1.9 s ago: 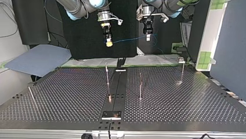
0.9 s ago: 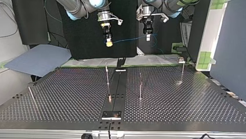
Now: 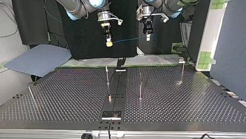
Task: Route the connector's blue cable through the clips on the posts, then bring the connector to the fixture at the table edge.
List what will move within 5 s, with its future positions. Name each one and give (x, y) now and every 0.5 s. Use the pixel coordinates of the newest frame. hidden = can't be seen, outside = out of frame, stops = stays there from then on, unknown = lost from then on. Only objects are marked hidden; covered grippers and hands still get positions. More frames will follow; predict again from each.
blue cable with connector: (140, 38) (140, 38) (140, 37) (140, 36) (140, 35) (139, 36) (139, 38) (138, 43) (138, 48) (137, 53) (134, 58)
robot's left gripper: (148, 40) (148, 40) (148, 40) (149, 39) (148, 39) (147, 40) (147, 41) (148, 48) (153, 51) (155, 56) (155, 66)
robot's right gripper: (110, 44) (110, 44) (110, 44) (109, 43) (110, 41) (110, 41) (109, 43) (108, 46) (104, 53) (99, 61) (98, 66)

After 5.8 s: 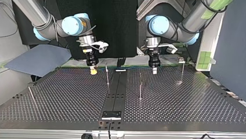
blue cable with connector: (131, 68) (130, 69) (130, 71) (130, 73) (129, 74) (128, 75) (127, 77) (126, 79) stops
robot's left gripper: (155, 73) (157, 78) (158, 81) (157, 84) (157, 88) (156, 90) (155, 93) stops
robot's right gripper: (95, 71) (95, 71) (94, 72) (92, 73) (92, 75) (92, 81) (93, 86) (94, 88) (96, 89) stops

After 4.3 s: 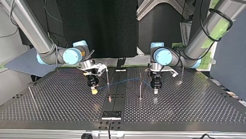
robot's left gripper: (156, 93) (156, 93) (156, 93) (157, 90) (157, 85) (150, 76) (149, 73) (147, 72) (144, 71) (142, 72) (142, 71)
robot's right gripper: (96, 90) (96, 91) (96, 90) (96, 90) (97, 89) (98, 89) (98, 88) (98, 88) (99, 88) stops

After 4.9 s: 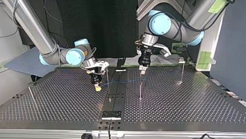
robot's left gripper: (142, 71) (144, 72) (144, 71) (139, 70) (129, 68) (128, 70) (131, 75) (131, 77) (131, 79) (131, 82) (131, 82)
robot's right gripper: (100, 87) (99, 84) (98, 77) (95, 79) (93, 81) (94, 81) stops

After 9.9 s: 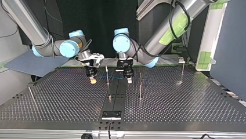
blue cable with connector: (123, 78) (123, 78) (123, 78) (123, 77) (123, 76) (123, 72) (123, 69) (123, 66) (123, 65) (122, 63) (122, 62)
robot's left gripper: (130, 82) (131, 82) (132, 82) (131, 82) (129, 80) (127, 75) (127, 69) (125, 67) (124, 63) (123, 61) (123, 61)
robot's right gripper: (95, 79) (95, 79) (95, 79) (95, 79) (95, 78) (95, 73) (94, 71) (93, 67) (90, 62) (89, 59) (86, 61)

